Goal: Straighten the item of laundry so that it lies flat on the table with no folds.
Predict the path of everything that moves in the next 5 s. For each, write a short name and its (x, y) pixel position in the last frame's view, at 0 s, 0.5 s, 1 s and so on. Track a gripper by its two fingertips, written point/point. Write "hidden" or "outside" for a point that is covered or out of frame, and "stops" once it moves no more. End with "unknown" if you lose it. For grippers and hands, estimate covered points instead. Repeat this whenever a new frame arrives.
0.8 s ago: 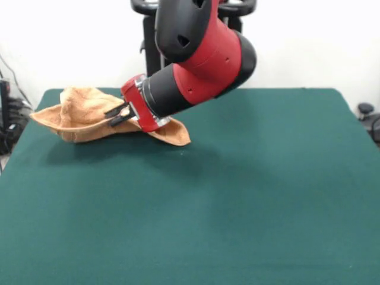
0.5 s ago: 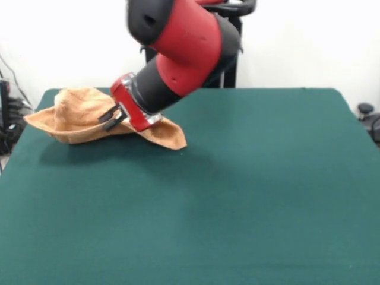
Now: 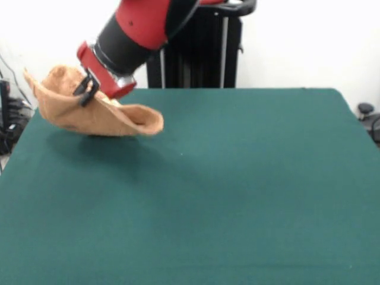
orange towel: (88, 109) (87, 91) (91, 83) (95, 75) (100, 68) (98, 59) (95, 56) (93, 57) (80, 61) (51, 54) (36, 42)
gripper: (78, 103)/(78, 103) (69, 69)/(69, 69) (71, 50)/(71, 50) (88, 48)/(88, 48) (108, 36)/(108, 36) (114, 12)/(114, 12) (113, 4)/(113, 4) (113, 0)/(113, 0) (95, 3)/(95, 3) outside outside

